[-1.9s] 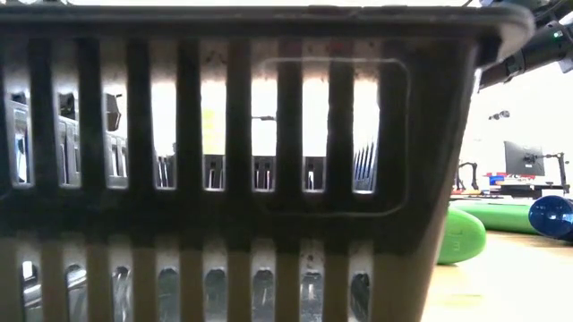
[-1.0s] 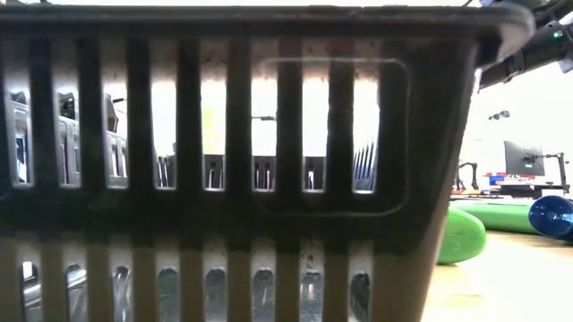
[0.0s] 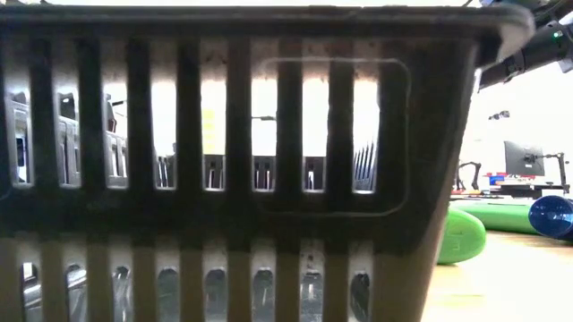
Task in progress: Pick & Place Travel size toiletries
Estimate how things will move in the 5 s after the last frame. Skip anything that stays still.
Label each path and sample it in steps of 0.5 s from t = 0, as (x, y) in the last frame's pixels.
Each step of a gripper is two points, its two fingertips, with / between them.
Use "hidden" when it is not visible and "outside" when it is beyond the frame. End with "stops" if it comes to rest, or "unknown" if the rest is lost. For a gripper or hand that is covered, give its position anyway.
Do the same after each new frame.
left gripper: (111, 132)/(90, 132) (111, 132)/(90, 132) (116, 137)/(93, 136) (131, 134)/(96, 131) (145, 116)/(94, 111) (148, 103)/(94, 98) (192, 112)/(139, 103) (238, 123)/(187, 114) (250, 131)/(194, 122) (254, 136)/(210, 131) (257, 134)/(232, 132)

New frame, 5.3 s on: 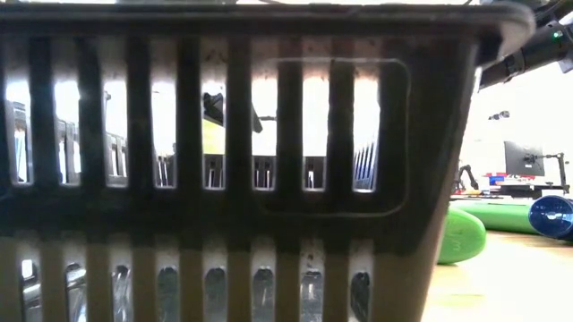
left gripper: (261, 131)/(237, 131) (263, 128)/(248, 131) (268, 123)/(247, 123) (270, 120)/(250, 118) (268, 118)/(255, 116) (266, 112)/(255, 110) (254, 103)/(243, 101) (206, 83)/(196, 82) (160, 82)/(148, 82) (119, 87)/(107, 87) (89, 98)/(78, 98)

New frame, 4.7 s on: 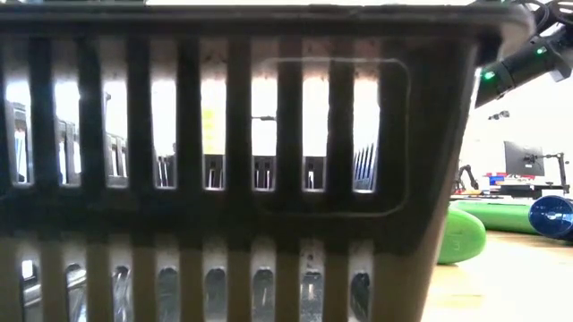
left gripper: (104, 89)/(91, 89) (80, 104)/(68, 104) (56, 89)/(43, 89) (54, 79)/(38, 79) (55, 83)/(33, 83) (58, 90)/(28, 91) (60, 97)/(23, 99) (79, 102)/(34, 106) (109, 106)/(56, 113) (109, 106)/(57, 113) (109, 105)/(61, 111)

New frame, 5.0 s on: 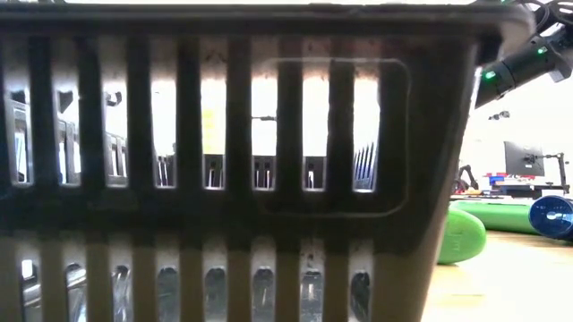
black item in clear plastic packet: hidden hidden hidden (121, 72) hidden hidden hidden hidden (260, 97) (249, 104) (224, 120)
left gripper: (109, 105)/(61, 111) (90, 113)/(63, 113) (87, 107)/(73, 104) (118, 77)/(105, 77) (165, 56)/(151, 56) (207, 51)/(193, 51) (229, 56)/(215, 56) (237, 67)/(222, 67) (245, 78)/(230, 78) (233, 85)/(215, 85) (219, 85)/(157, 85)

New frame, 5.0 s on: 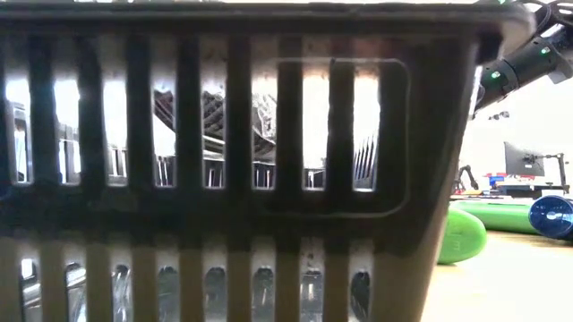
black item in clear plastic packet: (224, 120) (116, 195) stops
left gripper: (219, 85)/(157, 85) (232, 77)/(148, 76) (256, 81)/(176, 76) (300, 88)/(228, 79) (322, 103)/(269, 91) (339, 86)/(285, 78) (333, 70)/(275, 65) (263, 60)/(205, 55) (167, 58)/(113, 54) (103, 63)/(49, 58) (98, 63)/(45, 58)

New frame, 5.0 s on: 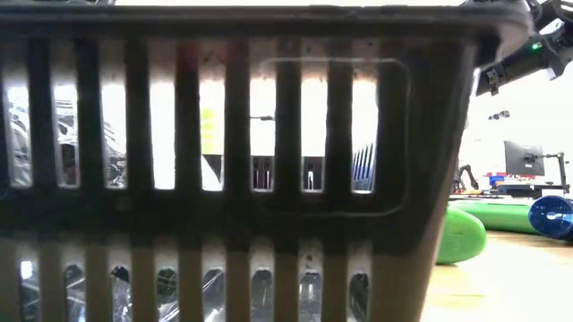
right gripper: outside outside (416, 107)/(457, 107) (430, 109)/(472, 108) (434, 109)/(476, 107) (431, 108)/(470, 105) (445, 118)/(482, 111) (498, 154)/(526, 139) (541, 210)/(571, 214) (541, 221)/(571, 231) (542, 225)/(571, 238)

